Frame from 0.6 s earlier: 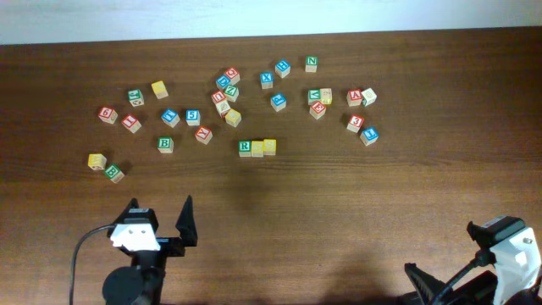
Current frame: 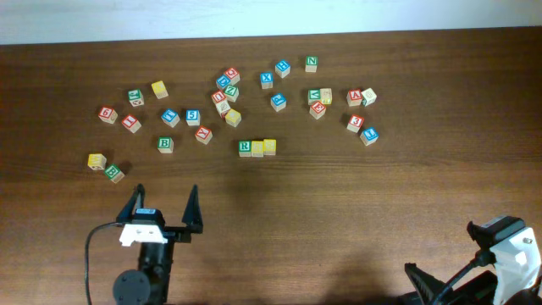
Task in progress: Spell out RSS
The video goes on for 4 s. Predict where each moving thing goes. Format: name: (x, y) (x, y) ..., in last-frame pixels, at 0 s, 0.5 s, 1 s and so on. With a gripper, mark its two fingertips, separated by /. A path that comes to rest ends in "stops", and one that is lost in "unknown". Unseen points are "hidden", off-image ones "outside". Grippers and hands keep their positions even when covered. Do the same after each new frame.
robot's left gripper: (146, 185)/(192, 188) (155, 192)/(198, 195) stops
robot's right gripper: (408, 268)/(461, 238) (408, 268)/(461, 238) (401, 242)/(455, 215) (347, 220)/(384, 200) (342, 213)/(379, 193) (344, 202)/(382, 183) stops

